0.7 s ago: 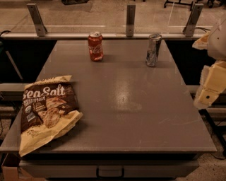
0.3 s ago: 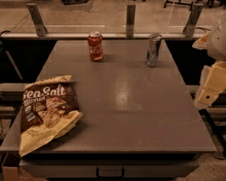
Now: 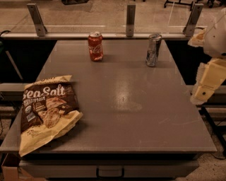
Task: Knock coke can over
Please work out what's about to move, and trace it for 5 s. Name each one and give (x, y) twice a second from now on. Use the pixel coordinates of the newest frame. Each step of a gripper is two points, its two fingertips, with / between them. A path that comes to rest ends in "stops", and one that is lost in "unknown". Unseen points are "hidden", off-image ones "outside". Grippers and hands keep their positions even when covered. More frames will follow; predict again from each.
red coke can: (96, 47) (96, 47) (96, 47) (96, 47) (96, 47) (96, 47) (96, 47) (96, 47) (96, 47) (101, 46) (111, 46)
robot gripper: (196, 102)/(199, 80) (171, 87)/(174, 68) (153, 77)/(157, 60) (138, 70)/(143, 54) (124, 63)/(129, 48) (107, 57)/(113, 43) (96, 53)/(101, 40) (93, 52)/(98, 42) (91, 51)/(94, 43) (97, 50)/(100, 43) (107, 52)/(109, 44)

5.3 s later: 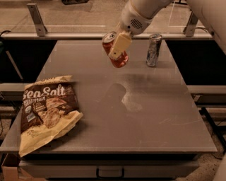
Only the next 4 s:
red coke can: (115, 50) (121, 63) (122, 73) (115, 74) (108, 75) (100, 78) (98, 79) stops
robot gripper: (113, 57)/(114, 48) (118, 70)/(120, 60) (119, 80)/(120, 70) (111, 81)/(112, 71) (102, 83)/(105, 73) (97, 93)/(101, 75) (112, 87)/(116, 67) (138, 72)/(141, 54) (163, 58)/(167, 42)

